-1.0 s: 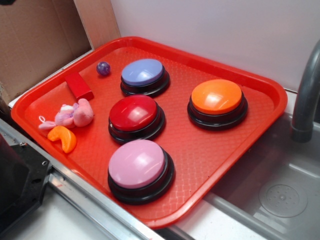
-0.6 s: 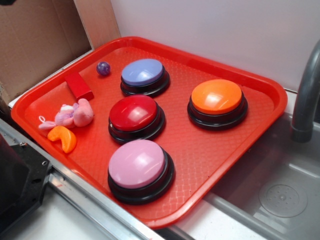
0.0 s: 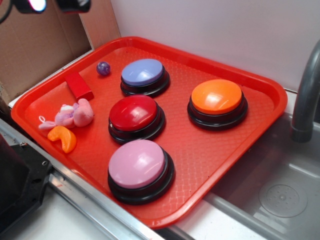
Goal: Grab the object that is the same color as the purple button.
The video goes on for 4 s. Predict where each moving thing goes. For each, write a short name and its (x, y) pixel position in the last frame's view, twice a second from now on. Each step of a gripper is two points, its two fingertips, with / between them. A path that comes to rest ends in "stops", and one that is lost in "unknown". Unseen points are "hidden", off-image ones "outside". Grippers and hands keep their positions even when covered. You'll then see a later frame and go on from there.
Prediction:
purple marble: (103, 68) (103, 68) (103, 68) (103, 68) (101, 69) (97, 69) stops
robot's right gripper: (40, 14)/(76, 12) (76, 31)/(110, 19) (86, 54)/(117, 43) (92, 63)/(122, 52) (94, 72)/(122, 61) (94, 77)/(123, 66) (98, 78)/(126, 67) (102, 78)/(121, 71) (103, 77)/(123, 71)

